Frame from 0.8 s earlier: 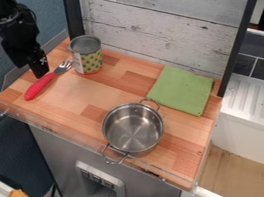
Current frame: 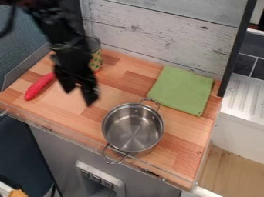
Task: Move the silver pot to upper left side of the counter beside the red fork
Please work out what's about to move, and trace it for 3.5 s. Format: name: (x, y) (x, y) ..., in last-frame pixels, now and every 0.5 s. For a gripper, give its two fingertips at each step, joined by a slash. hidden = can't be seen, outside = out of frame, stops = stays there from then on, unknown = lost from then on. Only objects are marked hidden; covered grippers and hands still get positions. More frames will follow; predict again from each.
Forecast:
silver pot: (133, 130) (133, 130) (133, 130) (127, 115) (102, 91) (84, 87) stops
black robot gripper: (68, 92)/(90, 105) (91, 106)/(113, 121) (102, 122)/(114, 128) (99, 117)/(104, 119) (75, 96)/(81, 98) (59, 91)/(65, 93) (61, 91)/(66, 93) (50, 74)/(68, 80)

